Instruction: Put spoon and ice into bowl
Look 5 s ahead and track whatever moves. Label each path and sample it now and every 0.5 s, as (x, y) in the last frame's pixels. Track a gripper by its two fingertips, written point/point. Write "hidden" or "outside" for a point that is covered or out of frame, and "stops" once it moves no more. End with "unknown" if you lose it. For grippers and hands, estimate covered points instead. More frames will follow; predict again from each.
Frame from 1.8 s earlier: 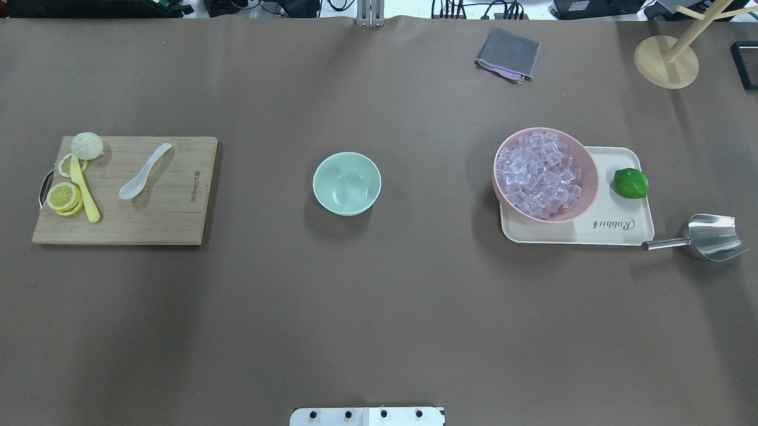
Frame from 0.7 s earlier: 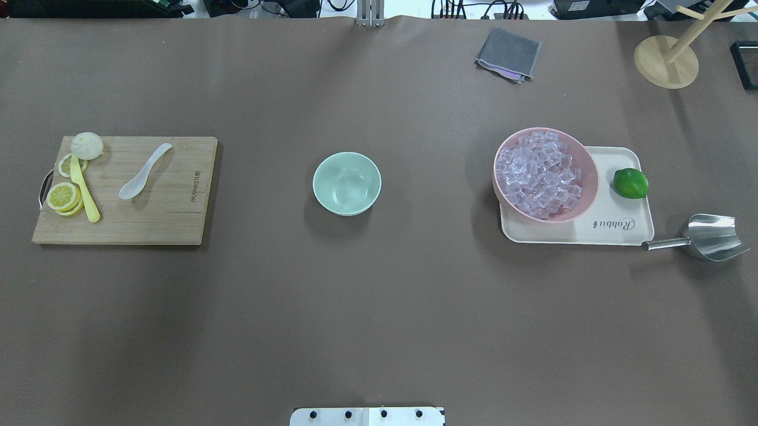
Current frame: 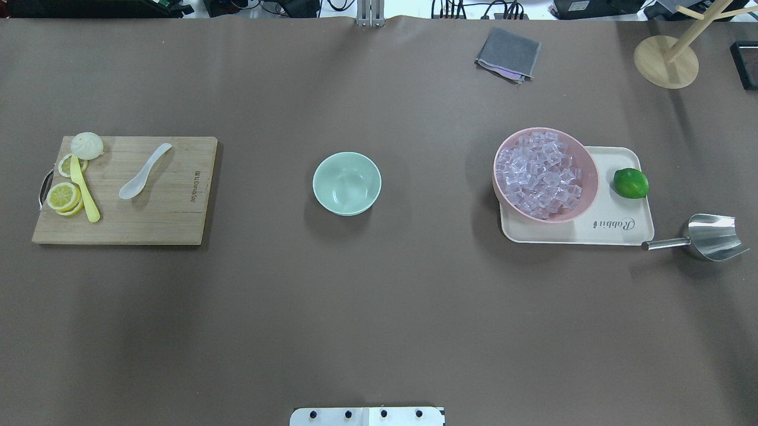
white ceramic spoon: (143, 173) (143, 173) (143, 173) (143, 173) (143, 173) (143, 173) (143, 173) (143, 173) (142, 171) (151, 164) (218, 168)
robot's left gripper: outside outside outside (56, 116)/(82, 136) (113, 135)/(142, 153) (134, 148)/(156, 162) (141, 156)/(158, 167) (142, 158)/(158, 169) (146, 161)/(155, 168) (158, 157)/(160, 158) (202, 148)/(204, 149)
robot's right gripper: outside outside (730, 162)/outside (650, 173)/(696, 155) (592, 168)/(642, 156) (575, 171)/(625, 160) (574, 172)/(624, 161) stops

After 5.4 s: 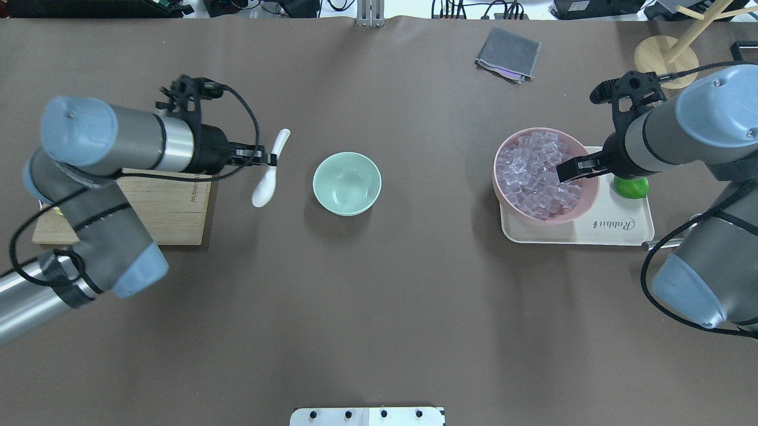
white ceramic spoon: (270, 172) (339, 189) (346, 169) (351, 168) (351, 178) stops
robot's left gripper: (272, 161)/(274, 161) (343, 179)/(346, 179) (346, 154)/(348, 154) (347, 152)/(350, 152) (332, 156)/(363, 153) (238, 122)/(273, 126) (75, 75)/(107, 90) outside/(30, 87) outside/(25, 92) stops
robot's right gripper: (567, 176)/(617, 165) (563, 176)/(613, 165) (561, 175)/(611, 164) (558, 176)/(608, 165) (543, 173)/(593, 168) (531, 165)/(581, 165) (527, 152)/(575, 161) (510, 143)/(554, 157) (508, 149)/(543, 160) (510, 159)/(538, 168) (509, 163)/(534, 171)

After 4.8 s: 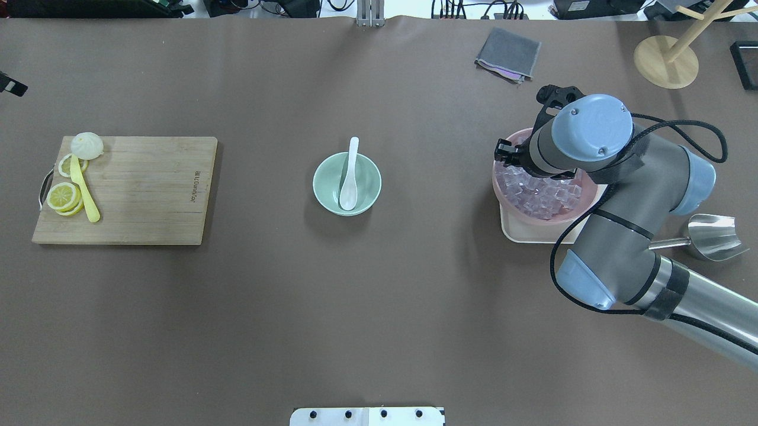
clear ice cube: (505, 157) (502, 155) (497, 153) (483, 138) (433, 146) (372, 170) hidden hidden hidden (347, 204) (347, 204)
robot's left gripper: outside/(26, 93) outside/(26, 93) outside/(26, 93) outside/(26, 93) outside/(25, 94) outside/(22, 99) outside/(21, 102) outside/(20, 102) outside/(18, 106) outside outside
robot's right gripper: (509, 162)/(536, 171) (510, 165)/(529, 170) (511, 164)/(523, 168) (501, 150)/(514, 154) (451, 149)/(464, 152) (397, 169)/(409, 172) (364, 172)/(376, 175) (346, 173)/(358, 175) (334, 173)/(372, 183) (370, 163)/(414, 174) (424, 138)/(470, 147)

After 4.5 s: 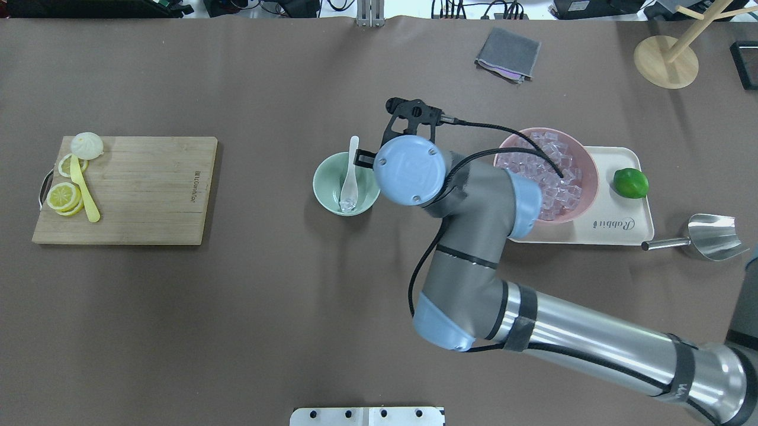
robot's right gripper: (375, 161)/(419, 172) (427, 136)/(474, 145) (495, 118)/(543, 123) (651, 136)/(701, 129) outside outside outside outside outside outside outside

